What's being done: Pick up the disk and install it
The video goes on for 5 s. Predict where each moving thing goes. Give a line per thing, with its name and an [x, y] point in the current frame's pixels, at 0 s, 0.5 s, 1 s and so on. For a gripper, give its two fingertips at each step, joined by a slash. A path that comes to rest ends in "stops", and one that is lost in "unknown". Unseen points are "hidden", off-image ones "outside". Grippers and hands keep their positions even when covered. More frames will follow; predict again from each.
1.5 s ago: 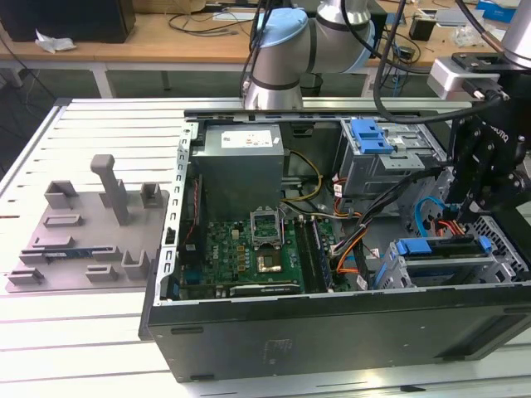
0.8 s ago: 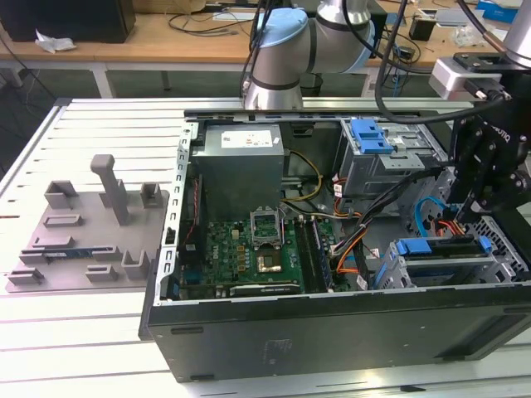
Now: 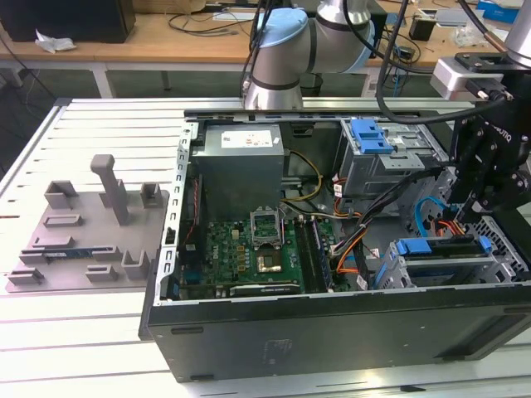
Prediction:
gripper: [455, 202]/[466, 219] [455, 202]/[466, 219] [458, 202]/[470, 219] [461, 202]/[472, 219] [464, 195]/[475, 212] [458, 193]/[469, 210] [446, 194]/[457, 211] [446, 196]/[457, 213] [447, 200]/[458, 217] [445, 202]/[455, 219] [447, 209]/[450, 214]

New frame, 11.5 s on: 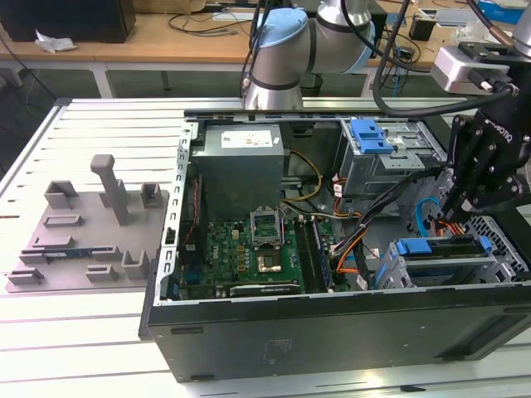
gripper: [450, 209]/[455, 219] [451, 212]/[453, 216] [451, 212]/[453, 216] [451, 212]/[453, 216] [449, 213]/[452, 216] [453, 216]/[455, 220] [451, 220]/[454, 224] [452, 224]/[454, 228] stops

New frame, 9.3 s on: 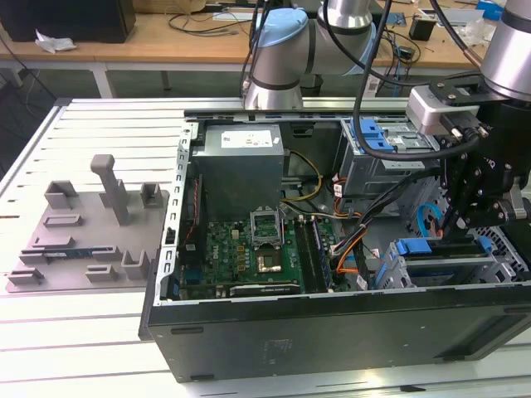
gripper: [450, 228]/[452, 232] [449, 229]/[451, 233] [449, 230]/[451, 233] [448, 230]/[451, 234] [448, 231]/[450, 235] [447, 231]/[450, 235] [447, 232]/[449, 236] [446, 233]/[449, 237] [447, 226]/[454, 236] [455, 216]/[465, 229] [456, 217]/[466, 229]

